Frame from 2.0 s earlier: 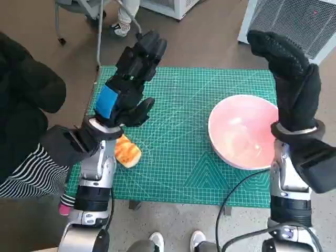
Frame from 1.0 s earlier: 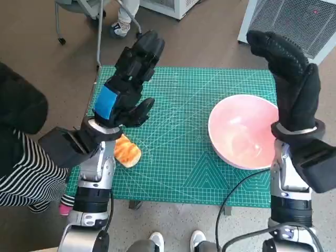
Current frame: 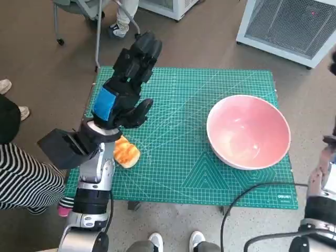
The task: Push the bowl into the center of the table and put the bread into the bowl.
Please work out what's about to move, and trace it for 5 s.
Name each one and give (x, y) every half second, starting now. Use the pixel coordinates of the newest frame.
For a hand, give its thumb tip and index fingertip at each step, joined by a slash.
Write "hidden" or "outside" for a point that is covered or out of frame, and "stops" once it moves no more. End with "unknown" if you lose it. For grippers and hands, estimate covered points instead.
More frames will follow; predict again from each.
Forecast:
pink bowl: (249, 132) (249, 132) (249, 132) (247, 131) (231, 125) (213, 124) (200, 124) (196, 123) stops
hand on the left: (151, 101)/(151, 35) (153, 103)/(150, 36) (153, 103)/(149, 35) (152, 106)/(150, 36) (145, 108)/(140, 38) (141, 110)/(135, 41) (140, 111)/(132, 45) (139, 111)/(131, 45) (140, 112)/(132, 45) (143, 108)/(135, 40) (149, 101)/(144, 27)
hand on the right: outside outside (335, 105)/(323, 91) (319, 101)/(296, 96) (294, 95)/(272, 91) (276, 87)/(254, 84) (264, 79)/(240, 76) (265, 77)/(240, 74) (274, 71)/(249, 67) (293, 46)/(256, 30) (295, 61)/(235, 31)

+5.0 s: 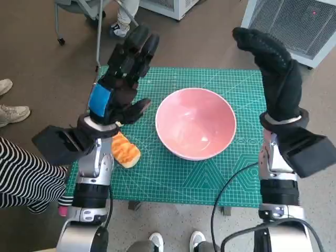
oblong orange bread: (121, 149) (121, 149) (121, 149) (121, 149) (121, 149) (121, 149) (122, 148) (122, 146) (123, 144) (138, 127) (165, 109)
hand on the left: (149, 101)/(144, 27) (139, 109)/(142, 37) (128, 117)/(140, 48) (110, 142)/(136, 86) (105, 155)/(140, 110) (108, 160)/(144, 122) (112, 161)/(144, 129) (115, 158)/(142, 135) (117, 153)/(139, 138) (126, 135)/(156, 118) (153, 119)/(186, 100)
hand on the right: (295, 61)/(235, 31) (293, 62)/(233, 33) (290, 63)/(231, 35) (292, 65)/(232, 34) (292, 64)/(233, 35) (292, 64)/(234, 36) (296, 65)/(236, 35) (298, 68)/(237, 37) (299, 69)/(238, 39) stops

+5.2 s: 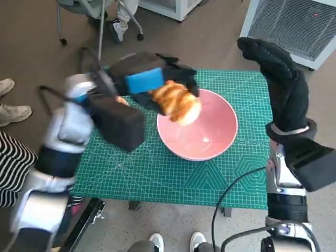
oblong orange bread: (176, 102) (183, 110) (191, 118) (196, 122) (198, 121) stops
hand on the left: (163, 112)/(197, 92) (168, 120)/(203, 97) (173, 127)/(208, 103) (168, 125)/(203, 92) (139, 110)/(169, 64) (111, 106)/(138, 58) (109, 113)/(133, 69) (107, 120)/(128, 80) (110, 124)/(132, 87) (115, 129)/(136, 98) (112, 127)/(132, 103)
hand on the right: (300, 71)/(240, 41) (304, 74)/(244, 43) (308, 77)/(248, 45) (309, 79)/(251, 47) (308, 78)/(249, 47) (306, 78)/(247, 47) (305, 77)/(246, 47) (304, 75)/(245, 46) (307, 75)/(247, 46) (308, 78)/(247, 48) (309, 80)/(248, 49)

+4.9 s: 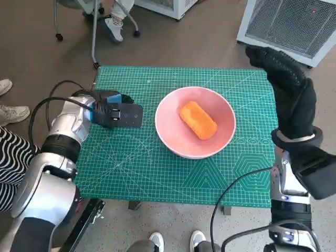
hand on the left: (112, 128)/(133, 102) (110, 124)/(128, 103) (109, 121)/(124, 103) (107, 119)/(122, 101) (106, 118)/(121, 99) (104, 116)/(119, 95) (101, 114)/(122, 95) (95, 114)/(113, 88) (90, 123)/(105, 81) (95, 132)/(110, 92) (99, 140)/(114, 102)

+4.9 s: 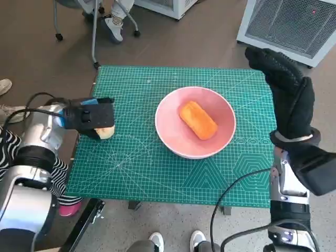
round bread bun: (101, 126) (101, 126) (102, 126) (104, 124) (125, 110) (152, 93) (177, 83) (189, 102) (185, 116) (184, 129) (183, 138)
hand on the left: (99, 139)/(113, 100) (102, 145)/(116, 109) (101, 143)/(115, 110) (101, 137)/(115, 113) (121, 123)/(139, 99) (145, 106)/(168, 81) (167, 96)/(194, 72) (179, 113)/(207, 92) (175, 122)/(205, 91) (180, 104)/(201, 54) (178, 89)/(188, 21)
hand on the right: (307, 79)/(247, 50) (310, 79)/(249, 50) (310, 81)/(250, 52) (310, 81)/(250, 53) (310, 81)/(249, 53) (310, 81)/(248, 54) (310, 81)/(248, 54) (312, 81)/(250, 53) (317, 80)/(254, 50) (321, 70)/(256, 40) (320, 61)/(255, 30)

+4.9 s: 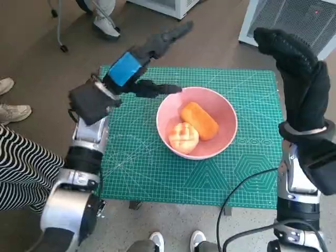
hand on the left: (181, 89)/(192, 24) (170, 86)/(171, 13) (165, 89)/(166, 16) (166, 91)/(167, 19) (166, 94)/(167, 22) (166, 95)/(167, 24) (166, 94)/(167, 20) stops
hand on the right: (322, 63)/(256, 32) (313, 54)/(250, 24) (309, 47)/(245, 18) (308, 47)/(245, 18) (307, 47)/(244, 18) (308, 46)/(244, 17) (306, 48)/(243, 19) (305, 49)/(242, 20) stops

